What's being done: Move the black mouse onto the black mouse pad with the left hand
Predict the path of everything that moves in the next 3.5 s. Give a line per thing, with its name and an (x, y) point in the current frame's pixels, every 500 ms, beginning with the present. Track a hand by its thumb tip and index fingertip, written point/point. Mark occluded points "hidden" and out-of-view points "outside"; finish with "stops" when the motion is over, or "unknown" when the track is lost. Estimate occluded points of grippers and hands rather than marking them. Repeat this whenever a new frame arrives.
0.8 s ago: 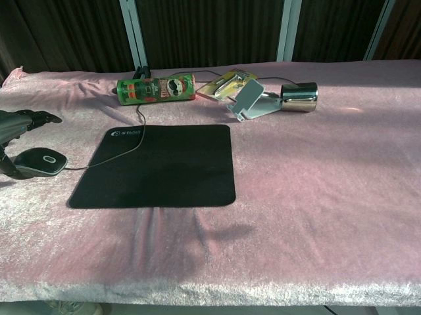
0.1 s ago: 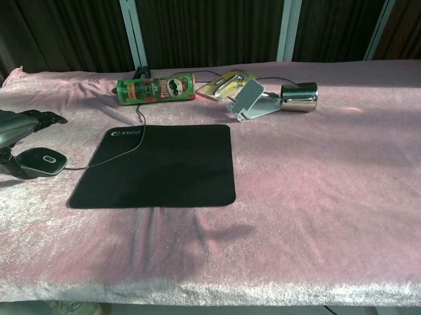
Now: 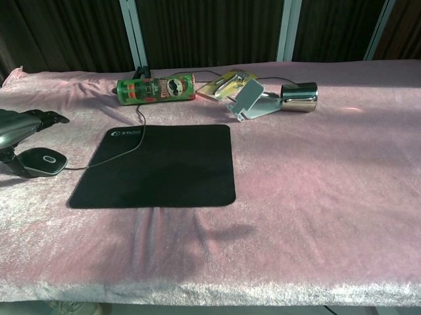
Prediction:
black wired mouse: (39, 162) (49, 158) (66, 157) (119, 172) (127, 173) stops
left robot hand: (34, 177)/(68, 121) (44, 174)/(68, 136) (63, 174)/(77, 150) (119, 190)/(133, 167) (129, 191)/(142, 169) (117, 195)/(153, 134) (1, 114)/(52, 87) outside

